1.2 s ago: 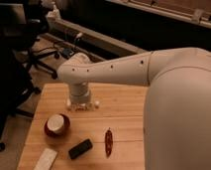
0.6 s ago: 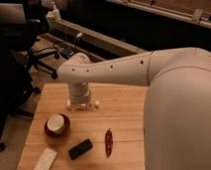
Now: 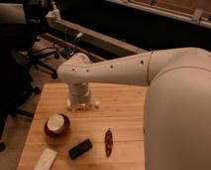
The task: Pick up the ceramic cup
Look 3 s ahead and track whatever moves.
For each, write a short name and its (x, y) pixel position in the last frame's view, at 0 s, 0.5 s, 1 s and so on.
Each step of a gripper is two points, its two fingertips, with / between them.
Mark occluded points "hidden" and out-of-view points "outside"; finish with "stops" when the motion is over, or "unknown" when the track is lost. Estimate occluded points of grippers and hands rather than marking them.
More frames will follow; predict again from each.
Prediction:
robot's right gripper: (74, 112)/(95, 110) (74, 112)/(95, 110) (74, 112)/(95, 110) (65, 117)/(85, 111) (57, 123)/(77, 115) (57, 126)/(74, 118) (62, 123)/(66, 121)

